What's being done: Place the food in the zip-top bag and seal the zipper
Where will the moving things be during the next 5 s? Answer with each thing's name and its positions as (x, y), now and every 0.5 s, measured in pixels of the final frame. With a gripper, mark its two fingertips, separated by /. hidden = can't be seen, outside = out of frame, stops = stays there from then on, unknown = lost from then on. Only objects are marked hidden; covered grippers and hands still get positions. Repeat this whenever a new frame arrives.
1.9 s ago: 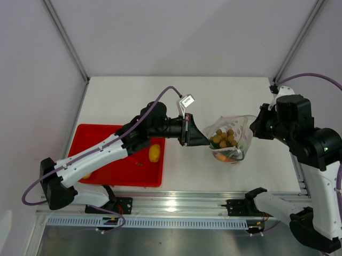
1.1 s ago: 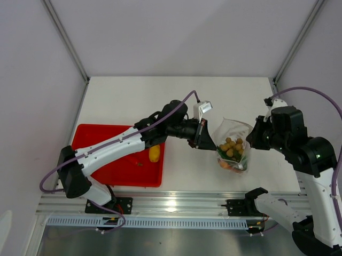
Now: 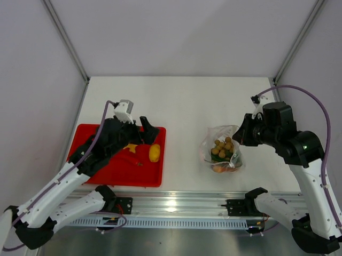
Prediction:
orange-yellow ginger root: (131, 143) (131, 143) (131, 143) (131, 143) (133, 143) (138, 142) (139, 143) (140, 143) (142, 142) (140, 139) (157, 138)
robot's left gripper: (142, 128)/(159, 130) (123, 145)/(138, 136) (119, 146)/(132, 135) (117, 148)/(127, 136) (121, 143)/(128, 134) (125, 139)/(127, 137) (122, 148)/(130, 138) (128, 147)/(134, 138) (133, 142)/(134, 139) (129, 141)/(131, 139) (136, 127)/(138, 127)
robot's right gripper: (234, 136)/(234, 136) (231, 137)/(231, 137) (231, 138)/(231, 138) (229, 138)/(229, 138) (229, 138)/(229, 138) (229, 138)/(229, 138) (229, 139)/(229, 139) (229, 139)/(229, 139) (228, 139)/(228, 139) (228, 139)/(228, 139) (225, 135)/(225, 135)

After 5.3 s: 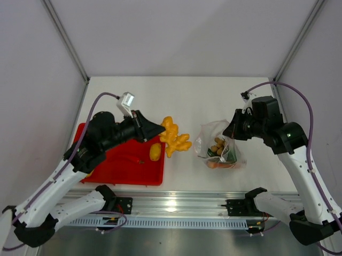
clear zip-top bag: (219, 146) (214, 146) (209, 145) (207, 145) (209, 143) stops
orange-yellow ginger root: (174, 138) (193, 137) (204, 135) (205, 134) (206, 136) (207, 138) stops
bunch of brown longans: (219, 146) (214, 147) (209, 148) hidden hidden (211, 142) stops
robot's left gripper: (162, 127)/(164, 127) (189, 127)/(192, 127) (195, 123)/(198, 124) (198, 124)/(202, 125) (190, 132)/(203, 136) (187, 126)/(201, 131) (196, 132)/(204, 136) (191, 134)/(201, 138) (192, 137)/(198, 140) (193, 140)/(202, 145) (194, 139)/(204, 143)
robot's right gripper: (224, 133)/(224, 133) (221, 133)/(221, 133) (217, 134)/(217, 134) (216, 132)/(216, 132) (217, 131)/(217, 131) stops

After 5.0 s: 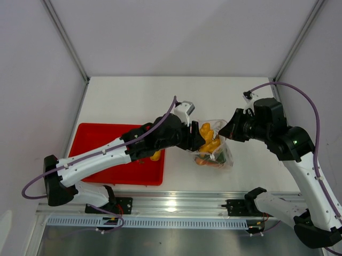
clear zip-top bag: (211, 144) (208, 143) (209, 145) (208, 147) stops
orange-yellow ginger root: (208, 139) (206, 145) (205, 148) (205, 151) (205, 153) stops
long yellow mango: hidden (88, 166) hidden hidden (88, 166) (88, 166) (87, 165) (87, 162) (86, 159) (87, 157) (90, 156)
robot's left gripper: (195, 138)/(205, 142) (209, 134)/(211, 136) (186, 130)/(194, 135) (115, 135)/(131, 125) (92, 156)/(103, 140) (83, 169)/(91, 152) (85, 170)/(93, 154) (87, 169)/(95, 153) (81, 167)/(90, 152) (78, 165)/(90, 153) (81, 162)/(89, 153)

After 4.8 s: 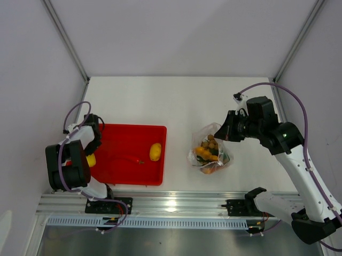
clear zip-top bag: (209, 149) (210, 149) (210, 148) (209, 146) (208, 143) (203, 143) (205, 139) (211, 139) (205, 140) (206, 142) (204, 142)
orange-yellow ginger root: (206, 154) (206, 153) (206, 152) (205, 149) (205, 148) (202, 149) (203, 145) (208, 146) (202, 144) stops
long yellow mango: (89, 156) (92, 154) (115, 148) (169, 135) (198, 142) (206, 132) (207, 132) (204, 138) (201, 144) (203, 149) (203, 150)
bunch of brown longans: (210, 144) (211, 144) (211, 143) (211, 141) (211, 140) hidden hidden hidden (204, 136) stops
robot's left gripper: (79, 163)/(90, 152) (82, 163)/(91, 153) (95, 139)/(105, 128) (167, 125)/(175, 129) (203, 137)/(207, 147) (209, 123)/(213, 133) (210, 123)/(215, 132) (207, 125)/(215, 138) (192, 120)/(204, 136) (172, 133)/(180, 139) (182, 142)/(186, 143)
robot's right gripper: (215, 135)/(215, 135) (216, 135)/(216, 135) (216, 135)/(216, 135) (216, 132)/(216, 132) (216, 130)/(216, 130) (214, 128)/(214, 128) (213, 124)/(213, 124) (213, 123)/(213, 123) (215, 125)/(215, 125) (215, 127)/(215, 127) (215, 129)/(215, 129)

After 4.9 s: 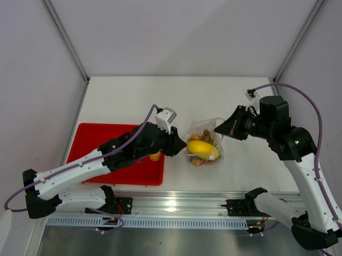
clear zip-top bag: (204, 142) (205, 141) (222, 143) (225, 149) (226, 152) stops
orange-yellow ginger root: (200, 143) (205, 139) (226, 139) (229, 143) (227, 146) stops
long yellow mango: (203, 150) (205, 149) (217, 148) (219, 154) (220, 158) stops
small golden oval fruit: (156, 152) (156, 152) (156, 152) (156, 152) (156, 152) (156, 152) (156, 148) (156, 147) (155, 144) (155, 141) (156, 139)
robot's left gripper: (181, 141)/(186, 144) (196, 143)/(196, 143) (205, 144)/(205, 144) (183, 142)/(193, 150) (146, 135)/(163, 136) (147, 151)/(161, 149) (151, 152)/(162, 149) (149, 152)/(159, 149) (145, 152)/(158, 146) (148, 151)/(160, 145) (148, 143)/(161, 137)
robot's right gripper: (215, 129)/(215, 129) (220, 128)/(220, 128) (238, 127)/(238, 127) (237, 136)/(237, 136) (236, 137)/(236, 137) stops

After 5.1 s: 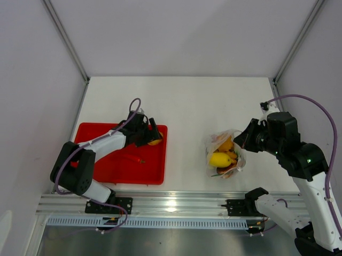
clear zip-top bag: (226, 153) (226, 153) (225, 153) (222, 151) (222, 150) (222, 149) (221, 148) (219, 147) stops
orange-yellow ginger root: (227, 147) (227, 147) (226, 148) (224, 146) (224, 144) (223, 142) stops
long yellow mango: (220, 159) (220, 159) (219, 159) (216, 157) (215, 156) (214, 155) stops
small golden oval fruit: (156, 138) (156, 137) (154, 136) (163, 133) (198, 141) (217, 144) (219, 145) (218, 147) (213, 150) stops
robot's left gripper: (148, 143)/(161, 137) (149, 142)/(160, 138) (146, 142)/(157, 138) (157, 138)/(168, 139) (195, 140)/(204, 148) (210, 142)/(222, 149) (207, 143)/(221, 150) (201, 143)/(219, 152) (176, 137)/(195, 144) (134, 140)/(152, 136) (129, 155)/(143, 142)
robot's right gripper: (235, 139)/(235, 139) (235, 139)/(235, 139) (234, 138)/(234, 138) (229, 134)/(229, 134) (228, 133)/(228, 133) (228, 133)/(228, 133) (228, 132)/(228, 132) stops

